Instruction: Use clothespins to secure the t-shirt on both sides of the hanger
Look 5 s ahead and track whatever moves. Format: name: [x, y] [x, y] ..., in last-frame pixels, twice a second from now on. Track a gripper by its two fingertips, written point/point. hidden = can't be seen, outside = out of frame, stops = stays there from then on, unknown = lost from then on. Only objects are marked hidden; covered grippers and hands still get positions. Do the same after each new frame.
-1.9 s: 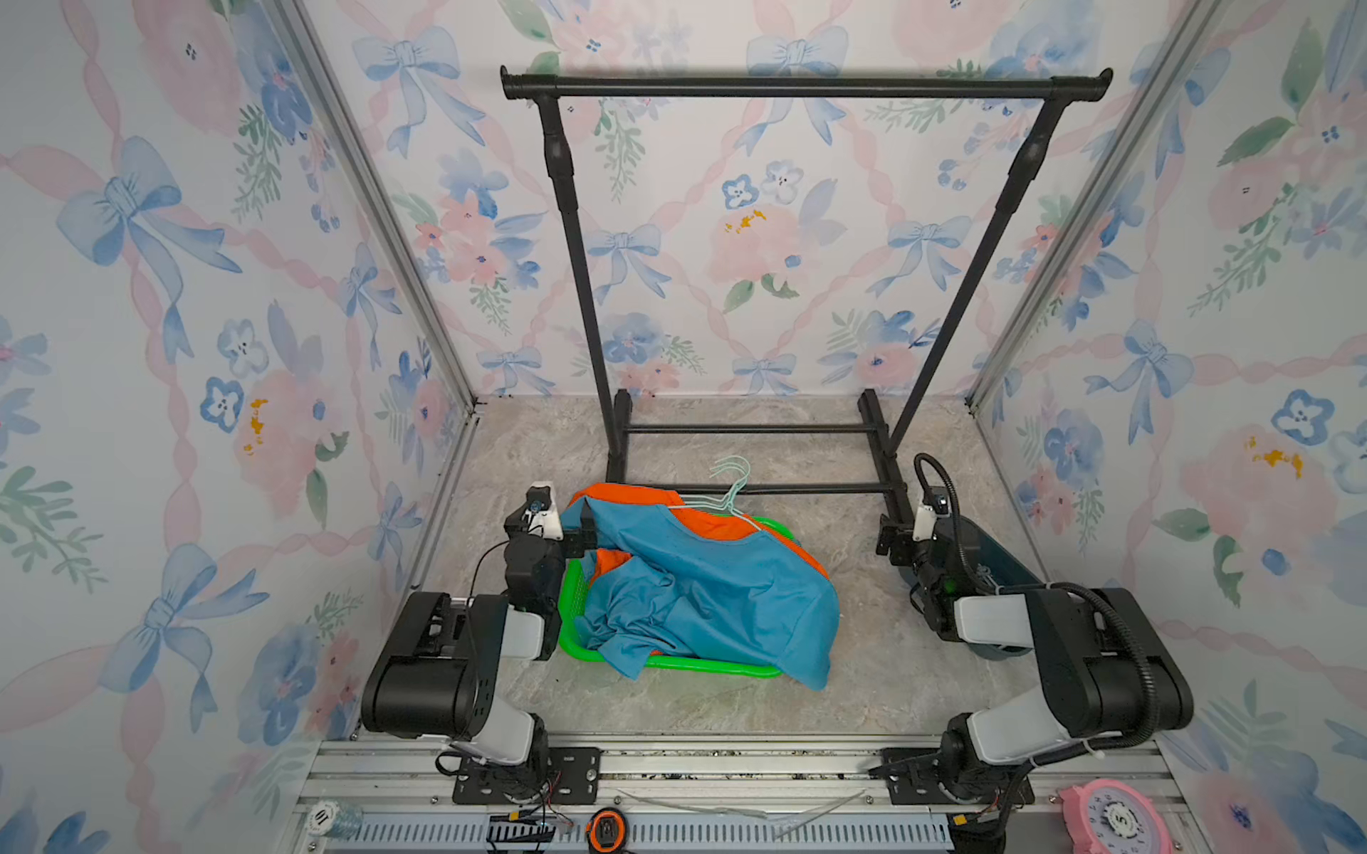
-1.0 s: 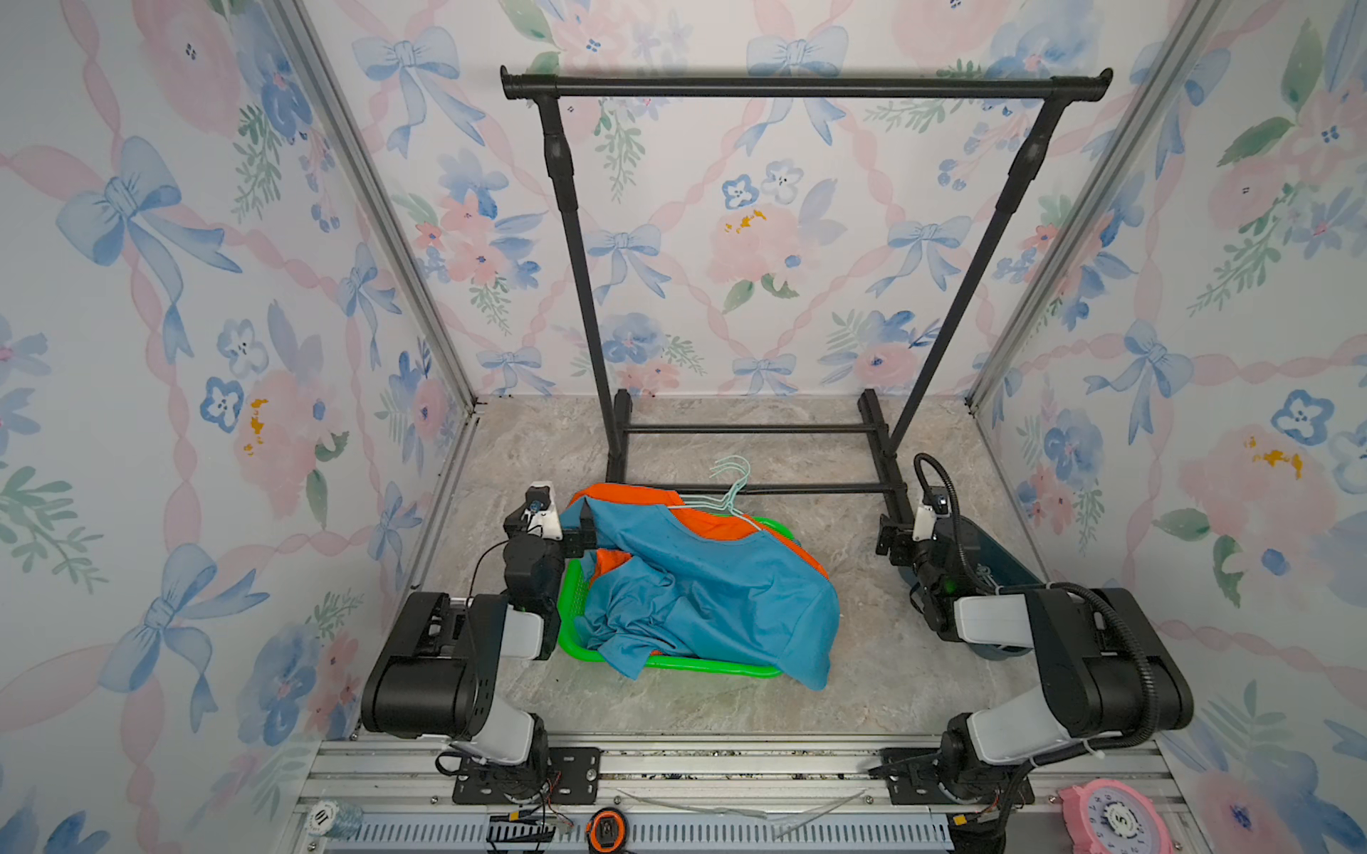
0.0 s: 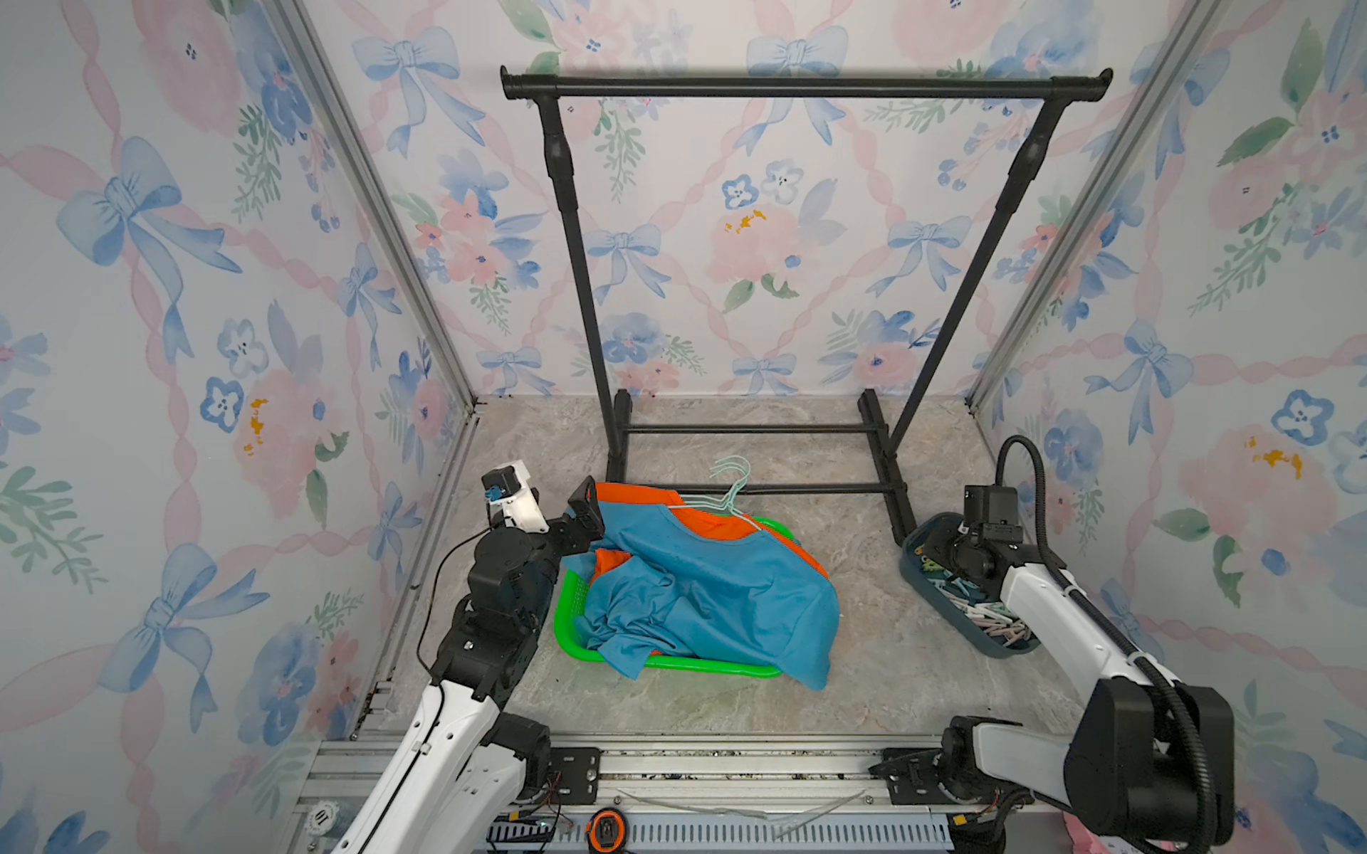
dark teal clothespin bin: [974, 585] [940, 589] [911, 591] stops
teal clothespin: hidden hidden [908, 586] [908, 585] [908, 582] [908, 580] [908, 577] [908, 574] [906, 568] [906, 564] [904, 550]
robot's left gripper: [538, 492]/[591, 481] [529, 520]/[585, 512] [540, 509]/[594, 504] [555, 510]/[606, 508] [560, 512]/[610, 510] stops
robot's right gripper: [938, 545]/[948, 551] [885, 565]/[895, 570] [852, 545]/[870, 553] [895, 559]/[912, 568] [905, 580]/[925, 595] [916, 571]/[932, 587] [913, 565]/[924, 576] [911, 563]/[923, 576] [906, 551]/[914, 561] [903, 550]/[908, 557] [903, 547]/[905, 549]

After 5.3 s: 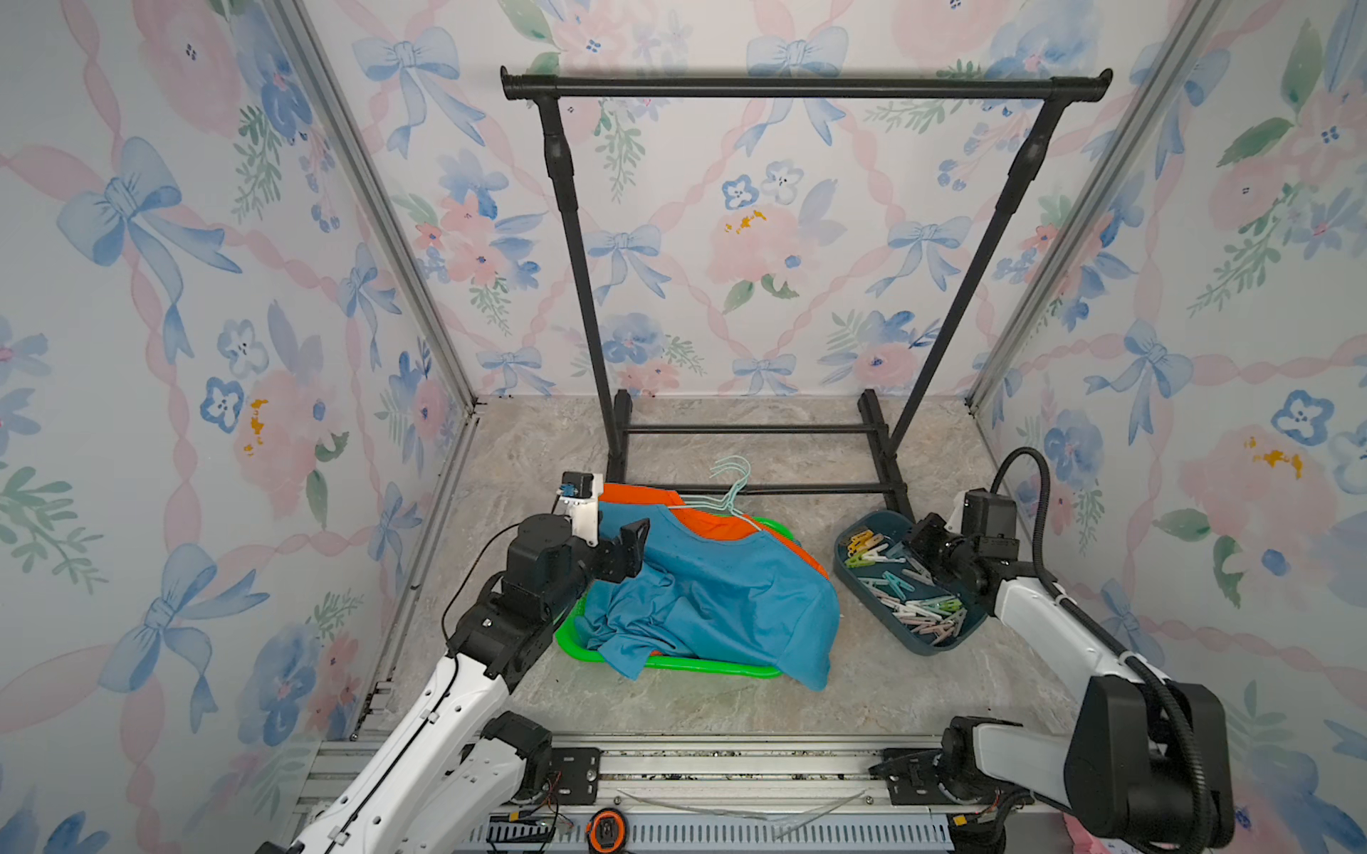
teal clothespin: [903, 542] [898, 526] [892, 509] [891, 501] [890, 494] [877, 479] [871, 468] [871, 461] [871, 462] [869, 470] [863, 487]
robot's left gripper: [605, 515]/[649, 523] [740, 506]/[776, 532] [826, 497]/[858, 528] [862, 494]/[885, 517] [883, 496]/[890, 503] [869, 490]/[874, 495] [867, 468]/[872, 472] [867, 466]/[872, 471] [858, 459]/[875, 475] [767, 458]/[782, 467] [734, 473]/[746, 477]
robot's right gripper: [904, 532]/[906, 534] [905, 487]/[907, 488] [896, 483]/[898, 484] [897, 479]/[898, 480] [896, 472]/[897, 473] [893, 460]/[911, 478] [876, 450]/[893, 469] [871, 439]/[879, 449] [872, 438]/[878, 444] [870, 450]/[876, 456] [864, 468]/[871, 474]

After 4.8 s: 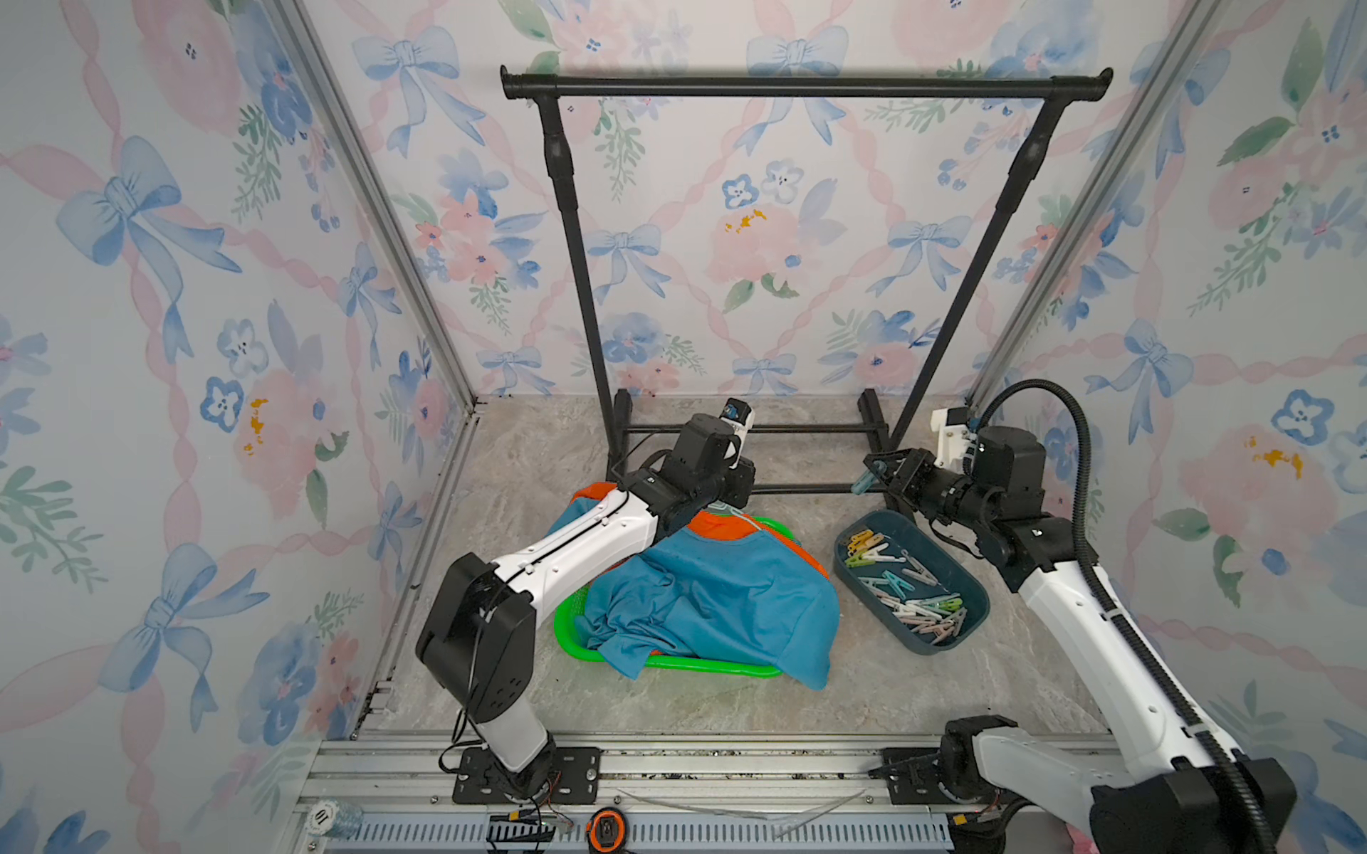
robot's left gripper: [741, 464]/[750, 468] [739, 464]/[749, 468] [744, 475]/[752, 478] [734, 468]/[746, 472] [743, 486]/[757, 492] [737, 495]/[755, 502] [735, 490]/[756, 499] [733, 489]/[753, 498] [735, 492]/[755, 499] [747, 502]/[764, 509] [705, 490]/[728, 496]
robot's right gripper: [866, 460]/[873, 466] [861, 478]/[868, 484] [860, 478]/[867, 484] [858, 477]/[865, 483] [856, 480]/[864, 486] stops

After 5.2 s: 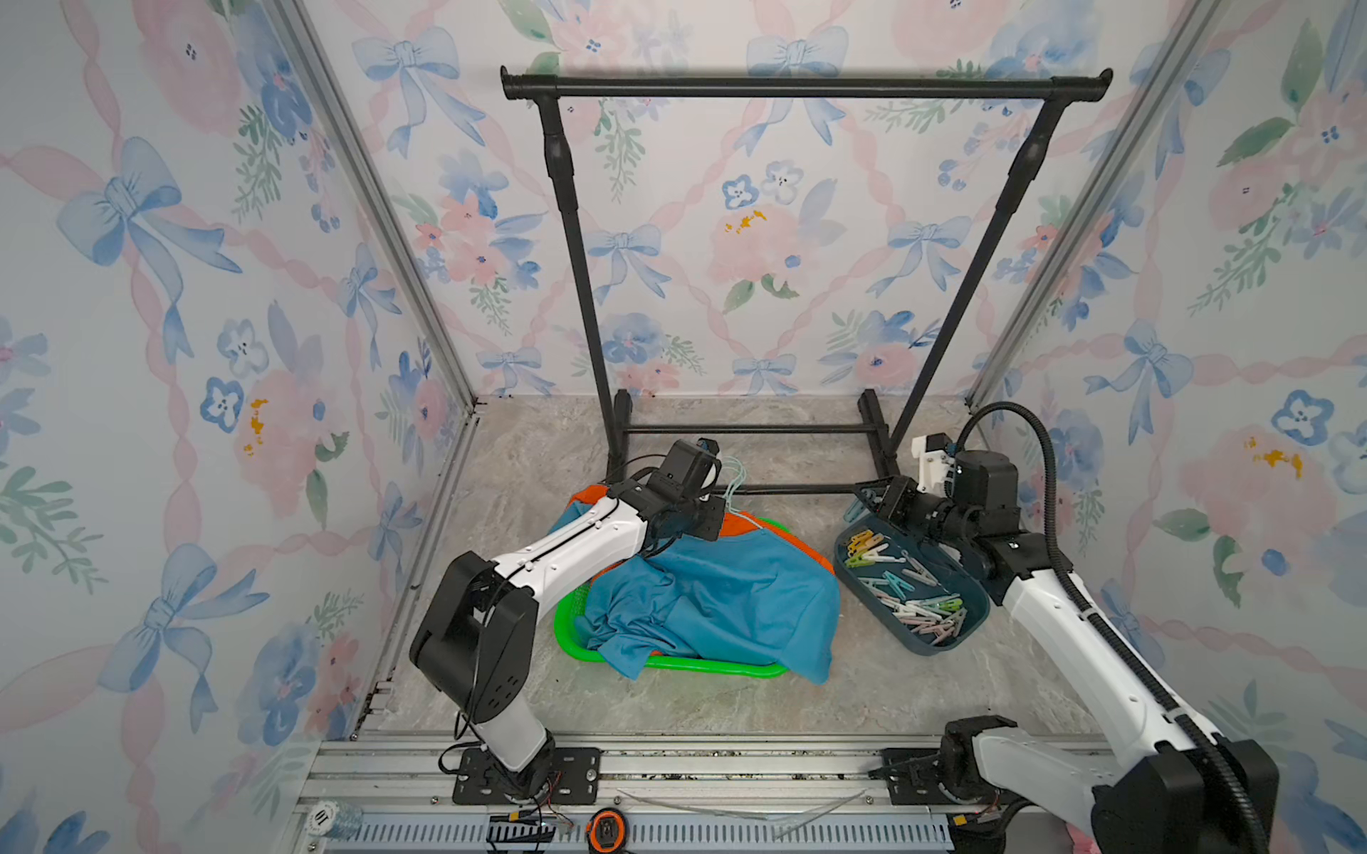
teal clothespin: [857, 506] [857, 506] [858, 508] [859, 508] [859, 509] [859, 510] [861, 504] [864, 494] [858, 481] [839, 435] [820, 377]
blue t-shirt: [701, 589] [701, 589] [702, 589] [703, 589] [704, 589] [706, 588] [708, 582] [707, 581] [704, 574] [701, 549] [701, 519]
pale mint wire hanger: [715, 519] [716, 518] [719, 517] [720, 517] [722, 517] [725, 517] [730, 506] [727, 504] [719, 491] [714, 443] [714, 393]
robot's left gripper: [700, 511]/[723, 517] [724, 511]/[746, 518] [757, 516]/[779, 525] [748, 490]/[768, 496] [759, 486]/[777, 492] [766, 492]/[774, 495] [778, 478]/[781, 479] [777, 462]/[780, 464] [780, 470]/[783, 470] [759, 398]/[762, 400] [756, 328]/[759, 330]
robot's right gripper: [854, 488]/[863, 494] [855, 489]/[863, 495] [859, 488]/[867, 494] [858, 488]/[867, 494] [859, 489]/[867, 495] [858, 490]/[867, 496] [860, 488]/[868, 494] [864, 468]/[872, 474] [862, 466]/[870, 471] [837, 406]/[842, 409] [823, 350]/[825, 351]

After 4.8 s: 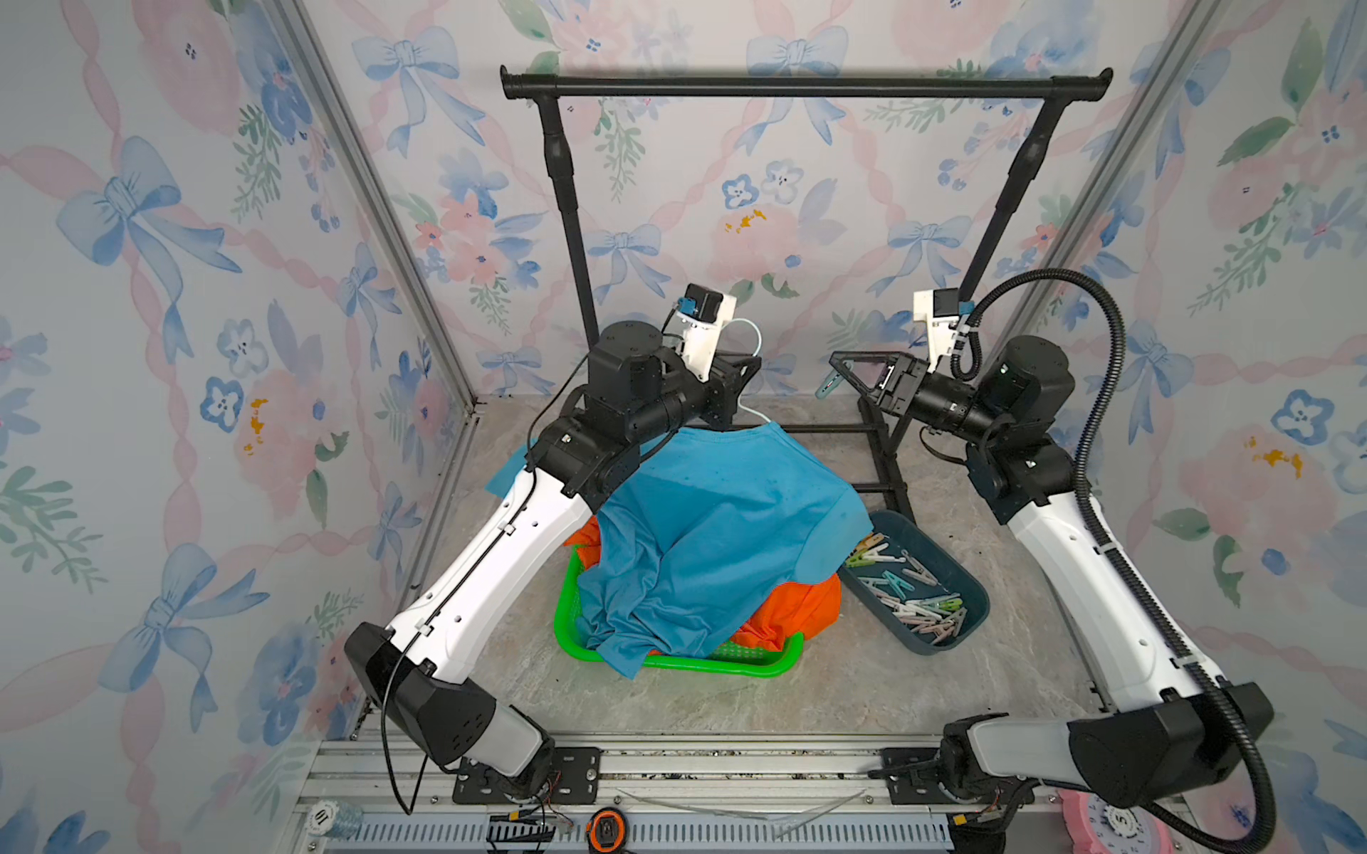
teal clothespin: [827, 382] [815, 374] [812, 381] [810, 394] [810, 403] [812, 406] [814, 388] [810, 385] [790, 519] [782, 536] [780, 537]
blue t-shirt: [698, 529] [703, 512] [703, 509] [704, 505] [701, 502] [702, 501] [695, 497] [686, 506] [696, 585] stops
pale mint wire hanger: [711, 410] [716, 381] [718, 376] [717, 371] [711, 365] [707, 362] [694, 352] [672, 359] [695, 503] [692, 526] [692, 528]
robot's left gripper: [755, 359]/[758, 361] [763, 329]/[766, 331] [766, 317]/[769, 319] [767, 313]/[770, 315] [758, 302]/[761, 303] [754, 298]/[757, 300] [742, 283]/[745, 285] [719, 304]/[722, 306] [726, 471]/[731, 472] [695, 493]/[734, 491] [674, 484]/[717, 483]
robot's right gripper: [832, 357]/[834, 359] [821, 350]/[821, 351] [819, 351]/[819, 351] [813, 372]/[813, 371] [817, 380]/[817, 379] [816, 387]/[817, 383] [842, 397]/[841, 377] [910, 390]/[918, 389] [904, 495]/[930, 515] [896, 543]/[920, 560] [890, 562]/[907, 573]

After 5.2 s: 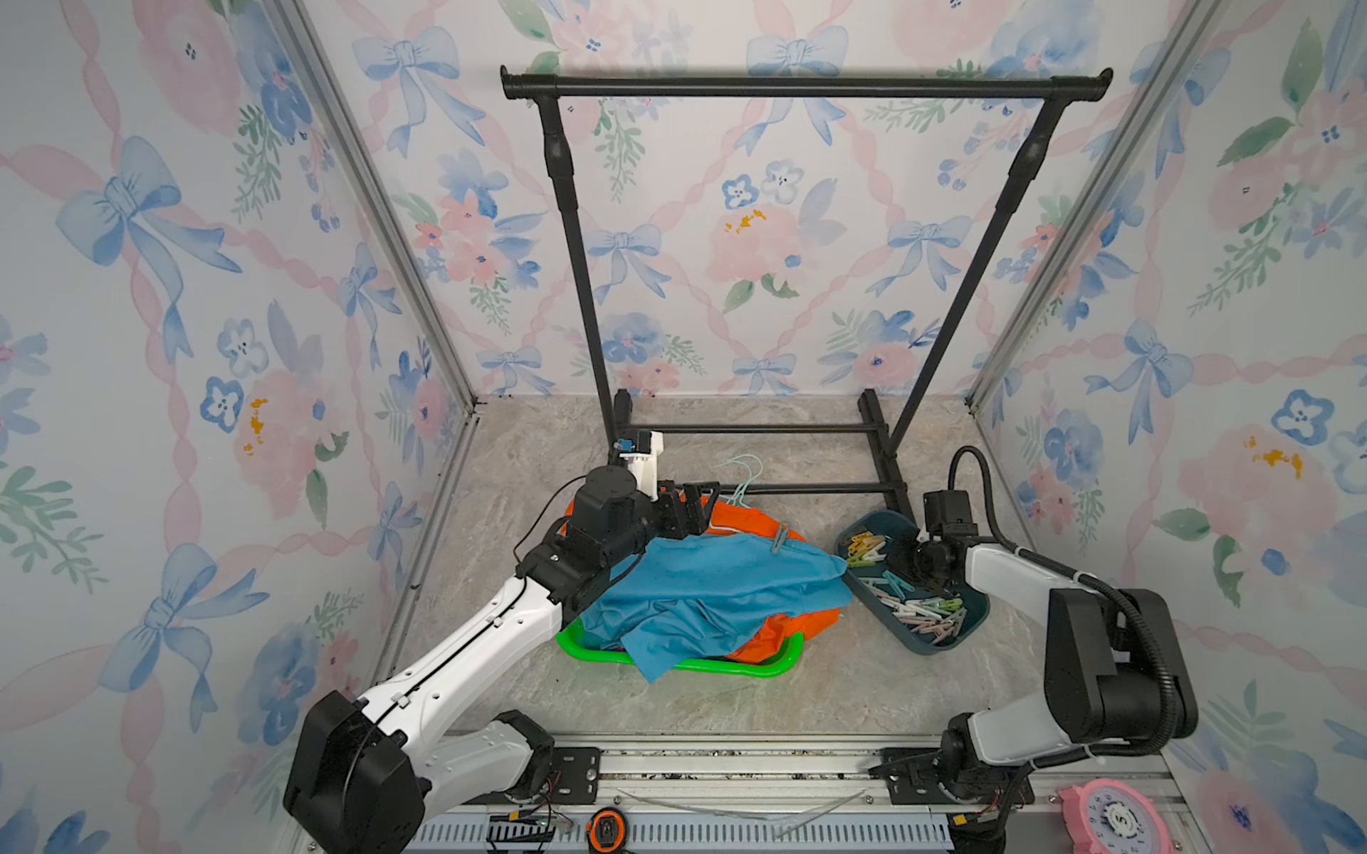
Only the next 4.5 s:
white clothespin: [889, 555] [887, 555] [886, 555] [887, 547] [888, 514] [883, 502] [879, 497] [869, 485] [857, 472] [854, 474]
robot's left gripper: [674, 485]/[717, 487] [666, 491]/[710, 494] [669, 494]/[711, 498] [689, 502]/[731, 510] [771, 520]/[808, 537] [846, 510]/[879, 532] [870, 504]/[889, 517] [877, 503]/[883, 508] [850, 489]/[856, 494] [850, 490]/[857, 494]
robot's right gripper: [886, 557]/[903, 568] [882, 547]/[897, 556] [887, 550]/[891, 552] [896, 536]/[898, 538] [898, 497]/[900, 497] [893, 485]/[894, 485] [890, 483]/[891, 483] [888, 481]/[894, 484] [870, 469]/[894, 482] [840, 468]/[866, 478]

